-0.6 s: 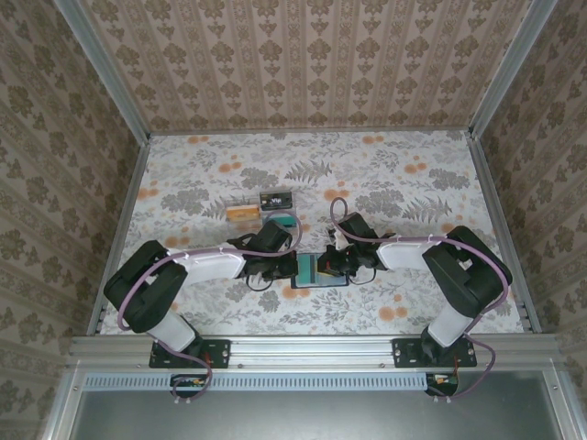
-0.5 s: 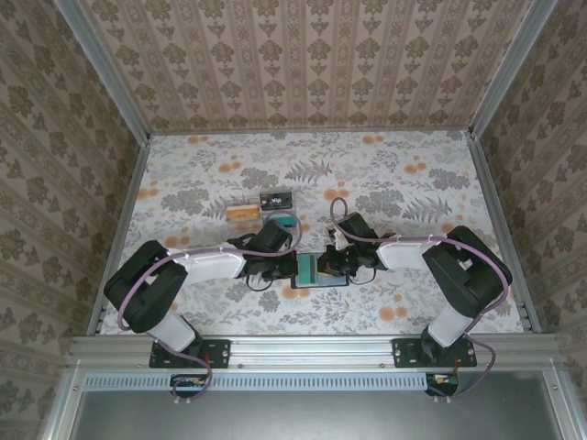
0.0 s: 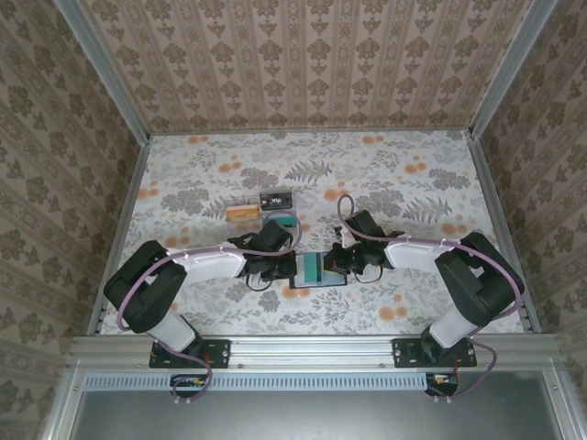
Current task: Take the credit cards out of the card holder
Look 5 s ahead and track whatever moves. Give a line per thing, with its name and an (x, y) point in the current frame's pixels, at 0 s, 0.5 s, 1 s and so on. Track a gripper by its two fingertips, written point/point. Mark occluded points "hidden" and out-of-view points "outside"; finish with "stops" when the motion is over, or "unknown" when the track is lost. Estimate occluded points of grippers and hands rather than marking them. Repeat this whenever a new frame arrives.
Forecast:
teal credit card: (313, 268) (312, 268) (316, 267) (327, 264) (331, 252) (323, 233) (319, 227) (320, 229) (299, 232) (284, 223) hidden
robot's left gripper: (292, 271)/(292, 271) (293, 271)/(293, 271) (294, 271)/(294, 271) (291, 269)/(291, 269) (279, 251)/(290, 247) (299, 226)/(304, 222) (309, 229)/(312, 226) (312, 227)/(312, 227) (295, 230)/(295, 230) (274, 231)/(274, 231) (274, 227)/(274, 227)
robot's right gripper: (323, 268)/(323, 268) (318, 267)/(323, 269) (320, 266)/(320, 266) (337, 266)/(337, 266) (340, 252)/(340, 252) (331, 234)/(331, 234) (326, 228)/(326, 228) (327, 230)/(330, 232) (328, 235)/(345, 241) (333, 236)/(353, 240) (334, 235)/(354, 239)

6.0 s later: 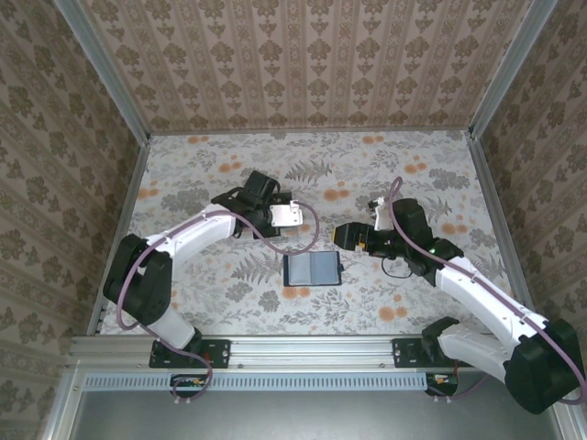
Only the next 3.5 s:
robot's left gripper: (277, 221)/(277, 221) (276, 216)/(277, 221) (277, 212)/(278, 218) (259, 190)/(279, 217) (210, 218)/(244, 226) (164, 247)/(197, 237) (158, 230)/(189, 221) (166, 218)/(198, 213)
robot's right gripper: (332, 236)/(354, 241) (332, 236)/(354, 242) (332, 237)/(354, 242) (328, 234)/(352, 239) (336, 225)/(363, 231) (372, 211)/(406, 215) (400, 204)/(434, 206) (397, 204)/(429, 207)

